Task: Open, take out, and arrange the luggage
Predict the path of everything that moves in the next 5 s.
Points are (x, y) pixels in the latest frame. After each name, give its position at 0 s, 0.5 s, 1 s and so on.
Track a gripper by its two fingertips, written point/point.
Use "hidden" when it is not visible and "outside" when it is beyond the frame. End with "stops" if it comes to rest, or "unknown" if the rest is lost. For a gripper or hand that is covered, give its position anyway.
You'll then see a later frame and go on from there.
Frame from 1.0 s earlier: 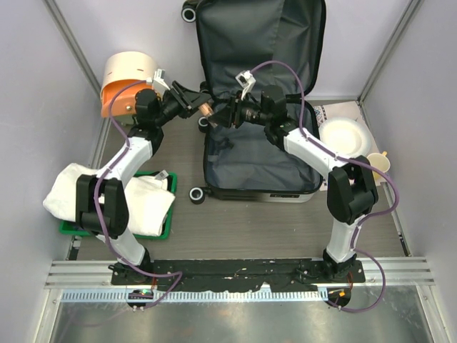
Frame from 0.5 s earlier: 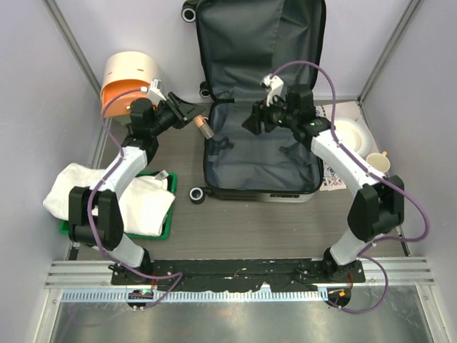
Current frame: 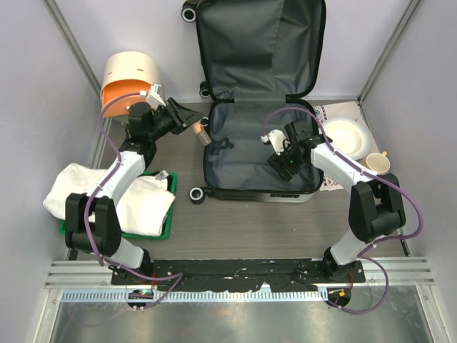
small peach cosmetic bottle: (201, 134) (200, 134) (199, 134) (196, 135) (186, 134) (158, 124) (125, 99) (119, 93) (116, 89) (123, 91) (124, 95)
robot's left gripper: (198, 117)/(202, 114) (198, 117)/(202, 114) (196, 118)/(200, 115) (193, 119)/(197, 116) (185, 119)/(189, 116) (151, 110)/(155, 106) (113, 84)/(118, 78) (99, 83)/(102, 76) (98, 85)/(101, 77) (113, 83)/(117, 75) (102, 91)/(114, 73)
robot's right gripper: (282, 178)/(292, 166) (287, 173)/(288, 171) (290, 166)/(290, 166) (272, 186)/(275, 181) (239, 184)/(244, 176) (221, 175)/(227, 171) (225, 140)/(233, 134) (230, 147)/(238, 142) stops

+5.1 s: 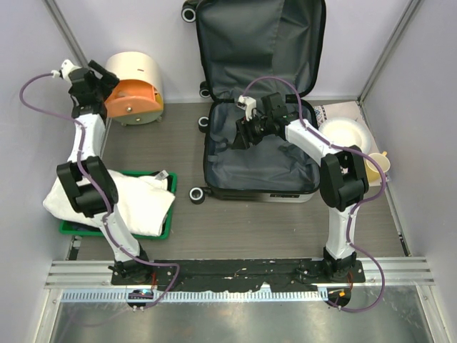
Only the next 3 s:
orange organizer drawer: (131, 99) (131, 99) (130, 96) (130, 90) (130, 87) stops
robot's left gripper: (99, 91)/(113, 75) (105, 90)/(105, 90) (114, 98)/(114, 98) (122, 93)/(122, 93) (122, 87)/(124, 86) (104, 87)/(124, 76) (145, 113)/(168, 111)
robot's right gripper: (232, 148)/(239, 142) (232, 148)/(239, 142) (233, 148)/(240, 143) (234, 149)/(242, 143) (235, 149)/(242, 143) (245, 129)/(256, 122) (292, 116)/(309, 114)

